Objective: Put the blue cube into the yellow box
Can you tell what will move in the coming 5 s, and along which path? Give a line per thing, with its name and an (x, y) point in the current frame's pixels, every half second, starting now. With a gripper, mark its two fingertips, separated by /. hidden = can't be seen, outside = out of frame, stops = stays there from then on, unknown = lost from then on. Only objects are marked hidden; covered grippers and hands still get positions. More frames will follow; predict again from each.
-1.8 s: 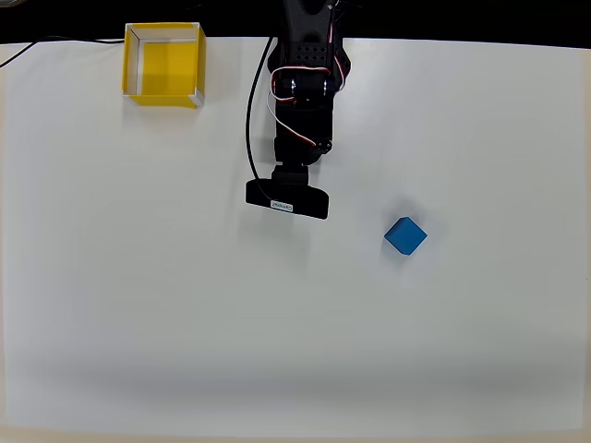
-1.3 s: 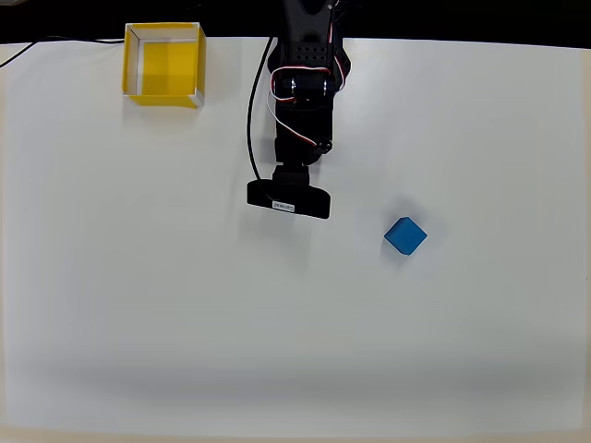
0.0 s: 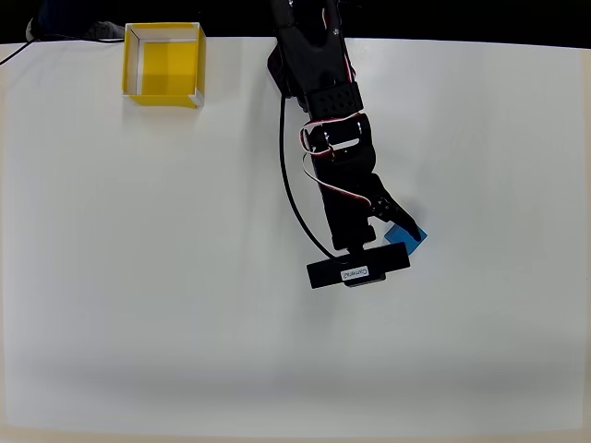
blue cube: (405, 236) (405, 236) (405, 236) (405, 236) (408, 237) (409, 245) (403, 263) (397, 282) (336, 315) (205, 264) (107, 179)
gripper: (363, 263)/(414, 250) (384, 254)/(432, 236) (384, 253)/(430, 235) (389, 251)/(433, 231) (392, 254)/(430, 235) (397, 259)/(424, 244) (391, 261)/(411, 249) (380, 288)/(401, 278) (335, 320)/(362, 316) (185, 279)/(211, 291) (104, 160)/(117, 184)

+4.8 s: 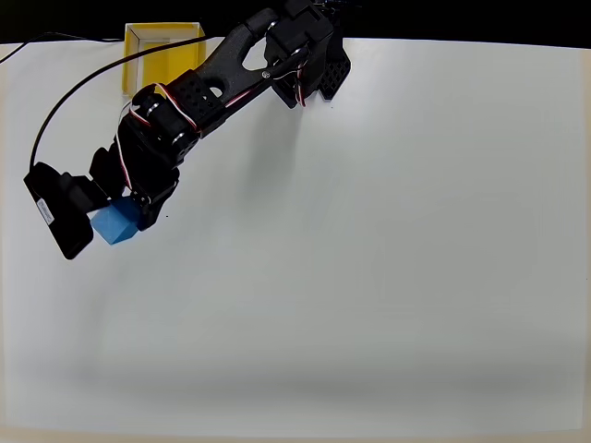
blue cube: (117, 221) (92, 117) (110, 54) (123, 55) (137, 56) (149, 60) (153, 74) (155, 82) stops
gripper: (119, 209)/(138, 230) (106, 100)/(110, 126) (124, 43)/(120, 68) (136, 44)/(132, 68) (151, 45)/(146, 69) (165, 49)/(161, 73) (170, 54)/(164, 88) (167, 47)/(163, 89) (158, 89)/(159, 92) (251, 185)/(251, 185) (287, 170)/(287, 170)

